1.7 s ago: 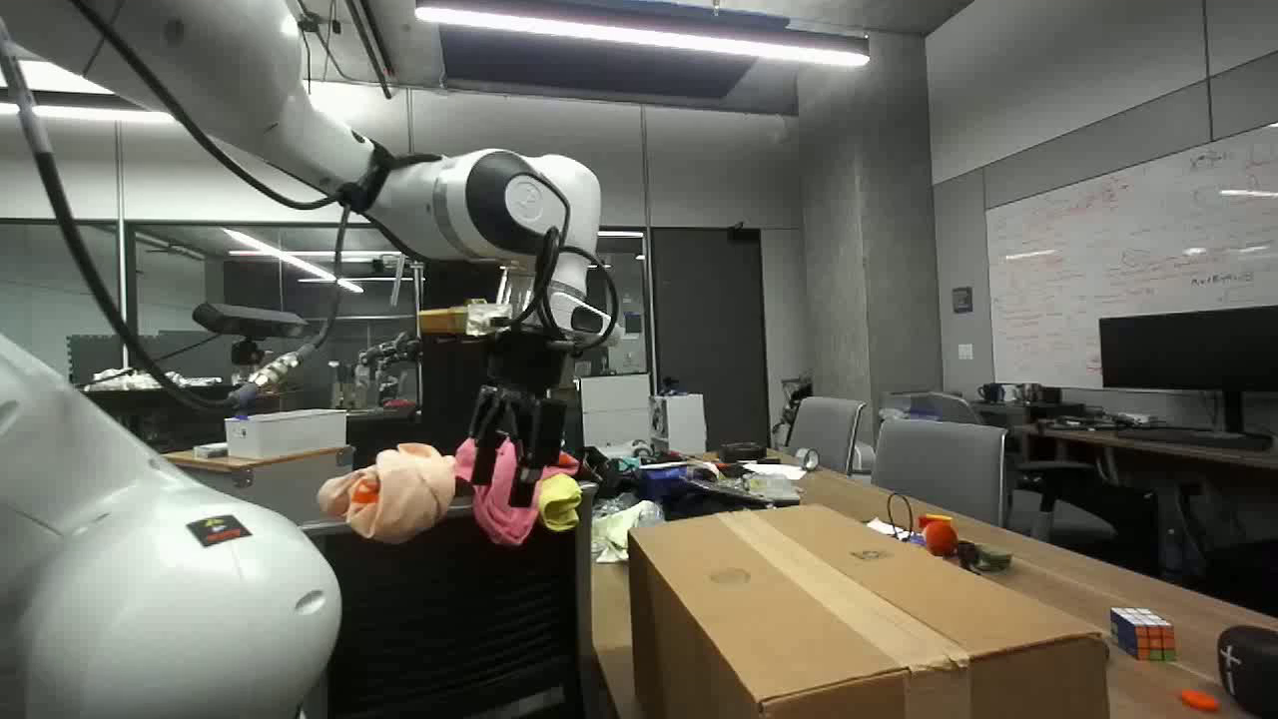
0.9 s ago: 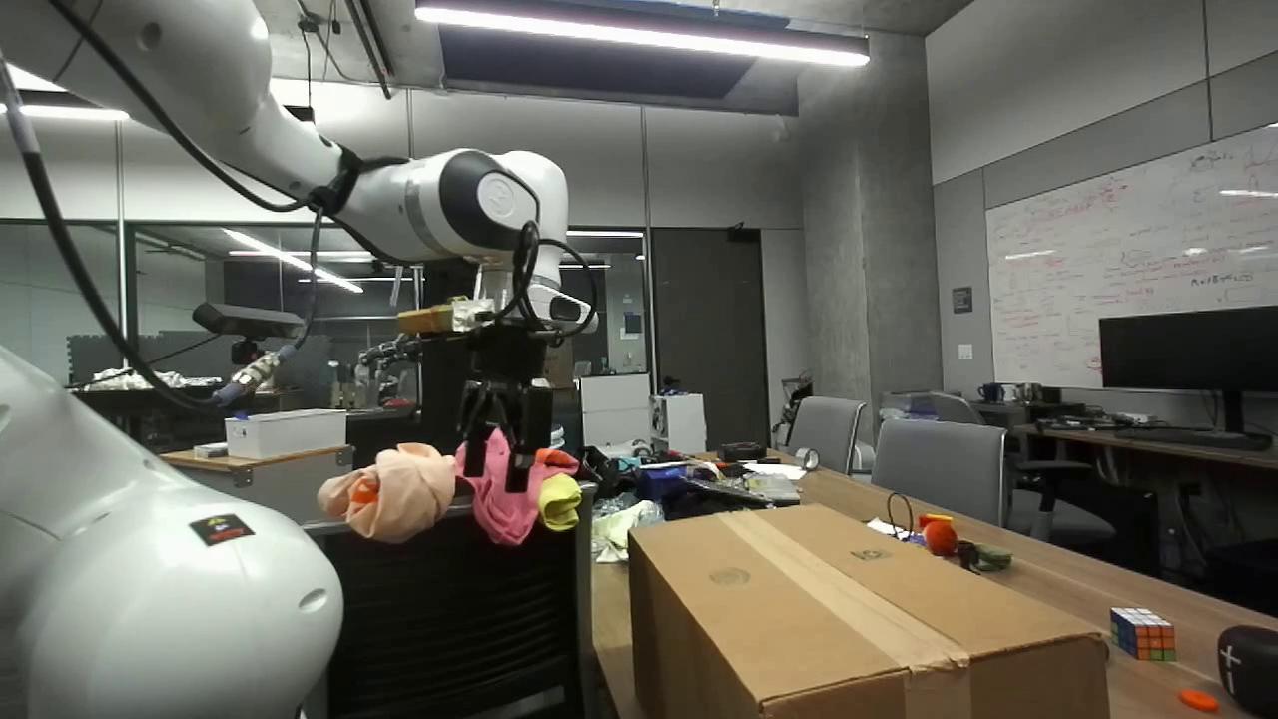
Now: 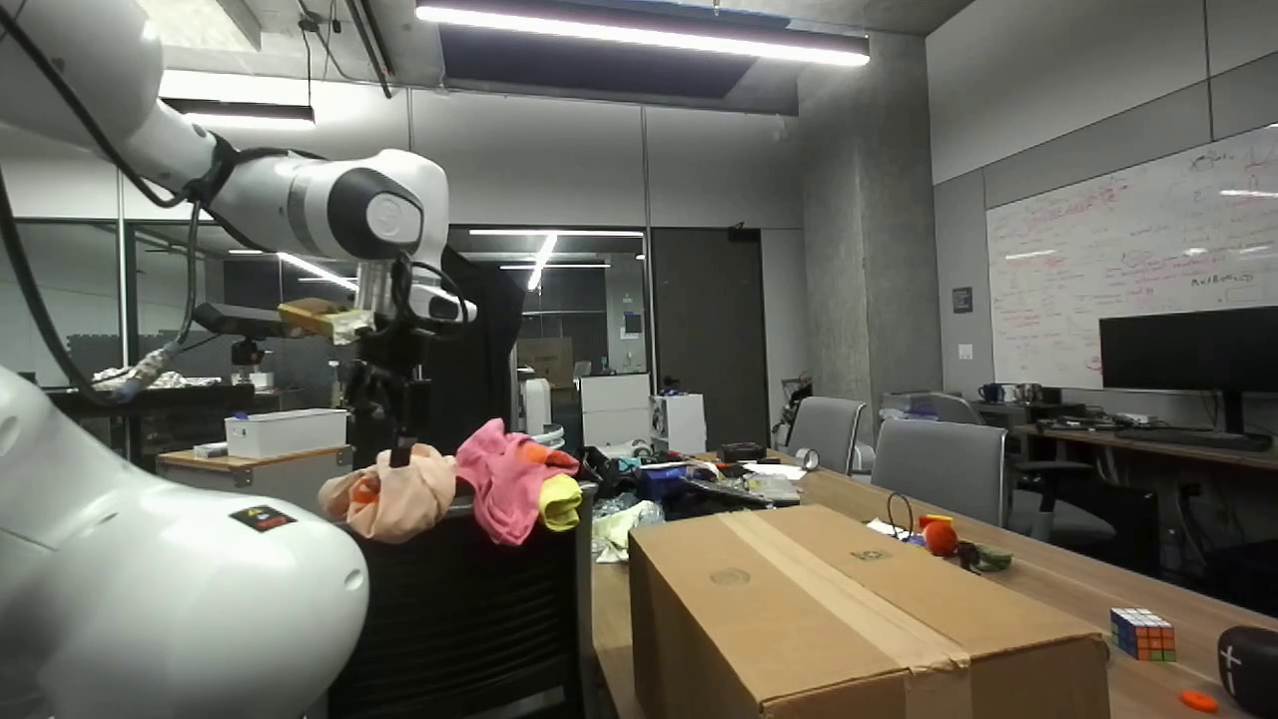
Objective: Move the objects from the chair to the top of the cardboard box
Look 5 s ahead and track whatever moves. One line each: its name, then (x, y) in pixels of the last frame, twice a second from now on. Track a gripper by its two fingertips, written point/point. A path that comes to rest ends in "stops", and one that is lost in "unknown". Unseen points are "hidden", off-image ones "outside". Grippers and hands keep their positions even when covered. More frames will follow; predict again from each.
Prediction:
peach garment: (393, 493) (393, 493) (393, 493) (393, 493) (396, 493) (402, 491) (406, 490) (410, 483) (412, 455) (409, 401) (441, 354)
gripper: (403, 465)/(366, 447) (368, 470)/(330, 449) (335, 490)/(292, 474) (346, 483)/(298, 478) (387, 478)/(339, 485) (411, 476)/(367, 488) (407, 485)/(386, 491) (401, 482)/(396, 483) (406, 455)/(400, 457) (398, 391)/(393, 392) (423, 345)/(419, 346)

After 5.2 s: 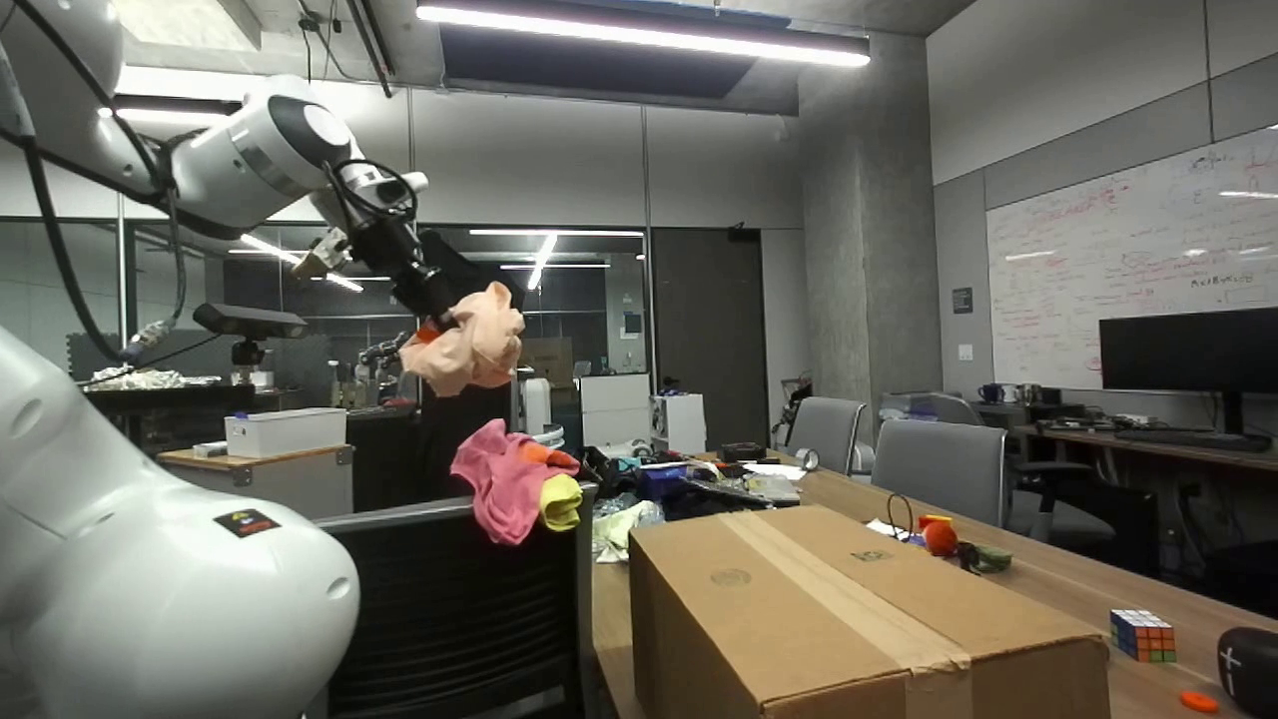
peach garment: (465, 342) (583, 317) (687, 322) (747, 322) (789, 456) (827, 591) stops
gripper: (456, 334)/(452, 335) (580, 301)/(578, 301) (676, 307)/(675, 307) (733, 307)/(733, 306) (783, 315)/(786, 313) (774, 321)/(788, 311) (676, 353)/(687, 348) (532, 391)/(535, 392) (472, 416)/(456, 424) (473, 423)/(436, 438) (457, 418)/(409, 435)

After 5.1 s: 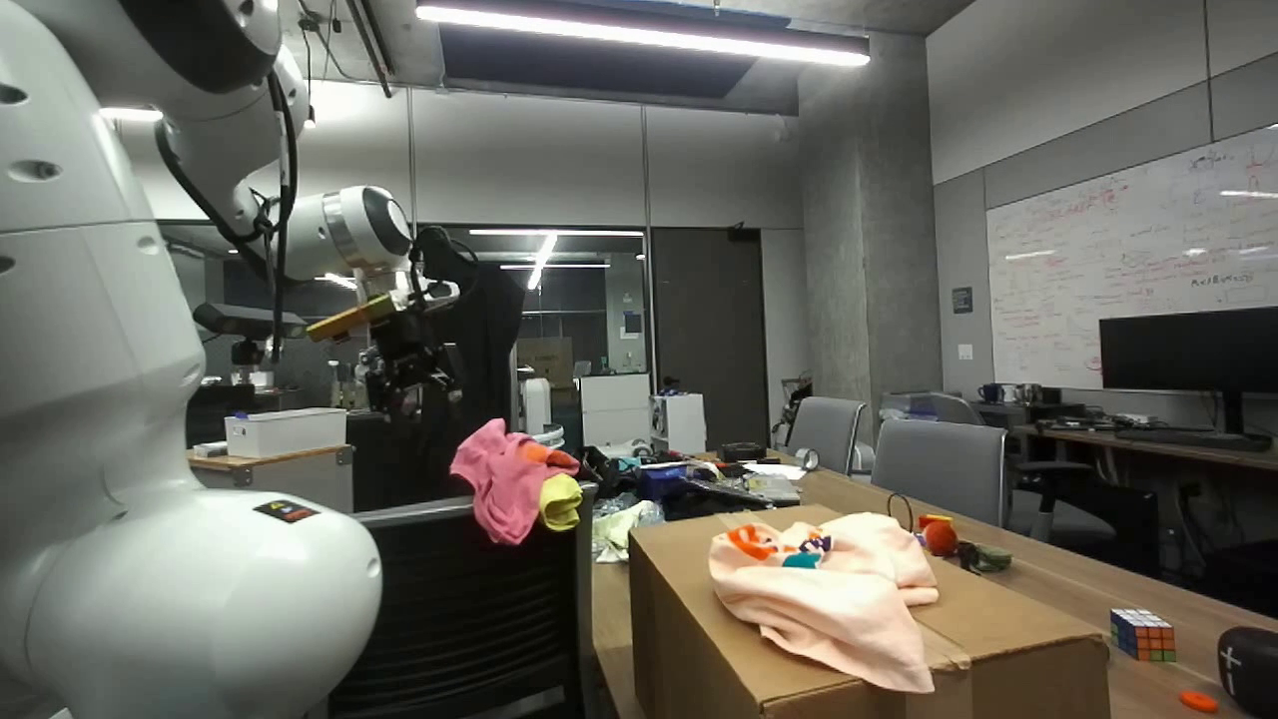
pink garment: (509, 479) (509, 479) (509, 480) (512, 482) (517, 486) (519, 490) (521, 491) (518, 473) (515, 455) (504, 429) (490, 392)
gripper: (456, 417)/(407, 434) (464, 426)/(412, 440) (491, 432)/(445, 449) (511, 440)/(471, 461) (517, 446)/(478, 468) (528, 451)/(490, 472) (529, 463)/(508, 475) (522, 463)/(519, 465) (519, 433)/(516, 435) (501, 394)/(498, 395) (479, 344)/(477, 345)

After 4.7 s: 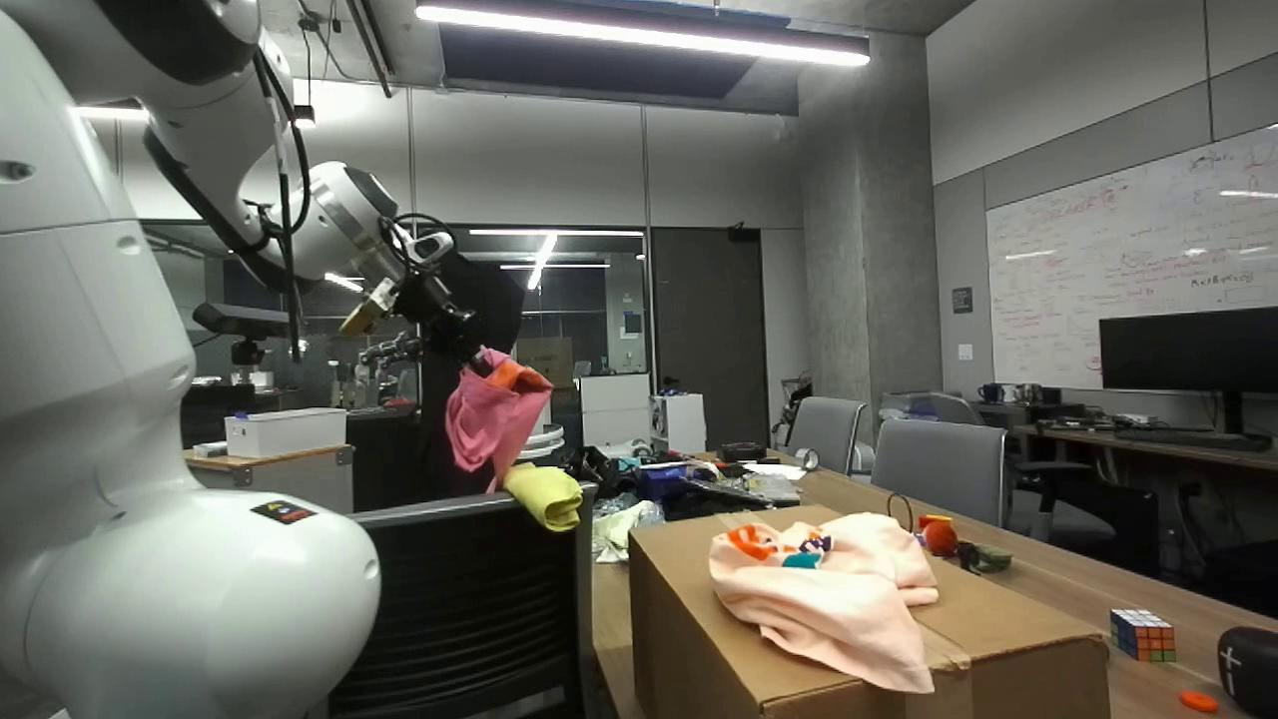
pink garment: (495, 413) (486, 374) (504, 338) (581, 318) (660, 325) (722, 350) (784, 375) (803, 486) (803, 541) stops
gripper: (490, 373)/(487, 375) (473, 319)/(471, 320) (489, 289)/(487, 290) (564, 257)/(563, 259) (650, 274)/(650, 275) (707, 308)/(708, 308) (755, 326)/(757, 325) (745, 366)/(761, 358) (692, 400)/(715, 394) (587, 418)/(597, 422) (549, 415)/(539, 424)

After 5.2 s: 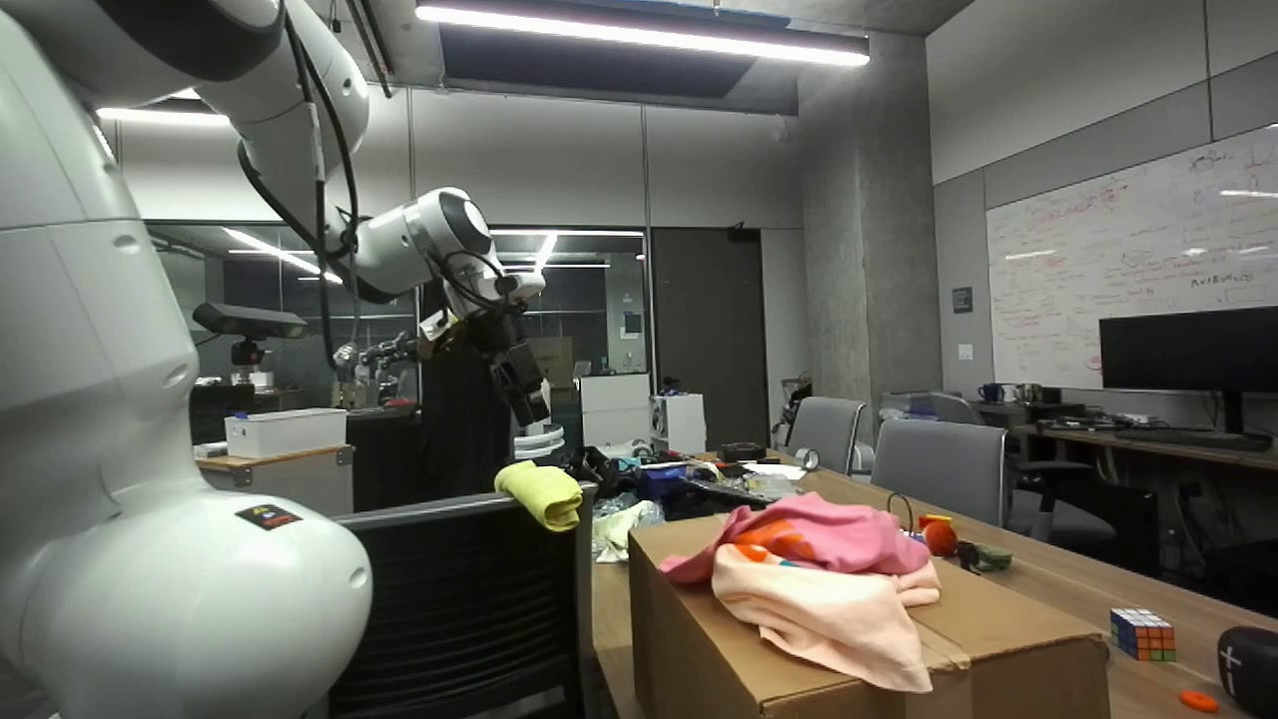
gripper: (545, 417)/(530, 423) (502, 439)/(482, 432) (473, 469)/(451, 461) (486, 477)/(461, 473) (510, 468)/(484, 469) (540, 462)/(516, 464) (554, 457)/(530, 458) (559, 472)/(537, 471) (560, 485)/(540, 481) (559, 482)/(548, 479) (553, 475)/(549, 474)

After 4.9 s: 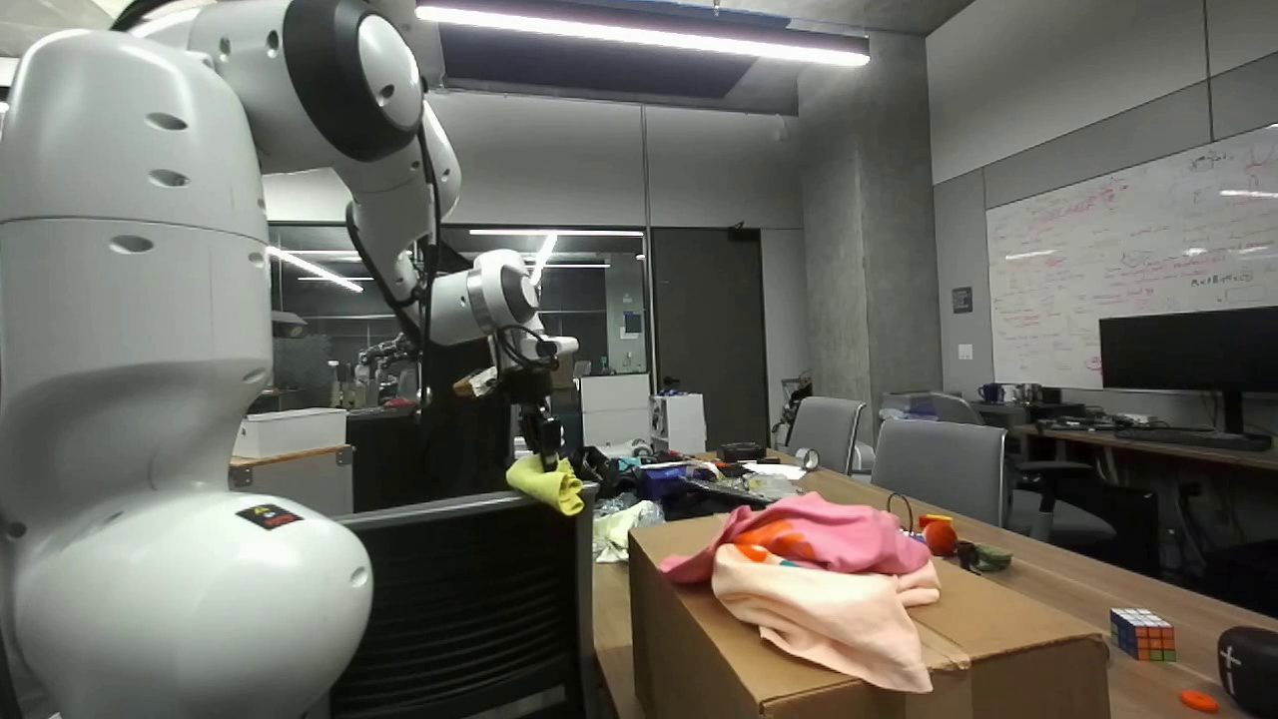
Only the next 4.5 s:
yellow cloth: (547, 481) (543, 470) (549, 415) (590, 404) (659, 389) (701, 381) (698, 458) (687, 538) stops
gripper: (554, 476)/(550, 475) (551, 462)/(548, 461) (558, 407)/(555, 406) (597, 394)/(594, 393) (669, 376)/(669, 374) (714, 367)/(717, 364) (725, 368)/(733, 362) (700, 384)/(722, 370) (615, 437)/(628, 425) (551, 457)/(546, 452)

